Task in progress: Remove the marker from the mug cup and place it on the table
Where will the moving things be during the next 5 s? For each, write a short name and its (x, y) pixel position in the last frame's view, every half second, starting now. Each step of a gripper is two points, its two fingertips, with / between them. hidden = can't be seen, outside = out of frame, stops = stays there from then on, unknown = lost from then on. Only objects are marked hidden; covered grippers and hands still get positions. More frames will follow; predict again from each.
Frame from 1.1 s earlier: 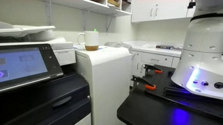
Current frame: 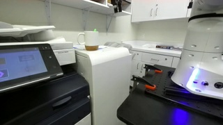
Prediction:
green marker: (92, 38) (92, 38) (92, 38) (92, 38) (92, 38) (92, 38) (92, 38) (92, 38) (92, 38) (92, 38) (91, 28)
gripper: (120, 12)/(117, 13) (107, 20)/(108, 21) (104, 25)/(109, 25) (98, 23)/(107, 22) (95, 23)/(105, 21) (92, 24)/(102, 22) (90, 26)/(95, 26) (90, 31)/(95, 30) (91, 33)/(97, 33) (93, 33)/(95, 33) (91, 25)/(93, 25)

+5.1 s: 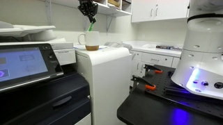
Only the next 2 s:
green marker: (91, 27) (97, 22) hidden hidden hidden
gripper: (92, 22)/(94, 23) (101, 14)/(102, 14) (96, 29)/(97, 30) (92, 39)/(93, 39) (92, 29)/(95, 30)

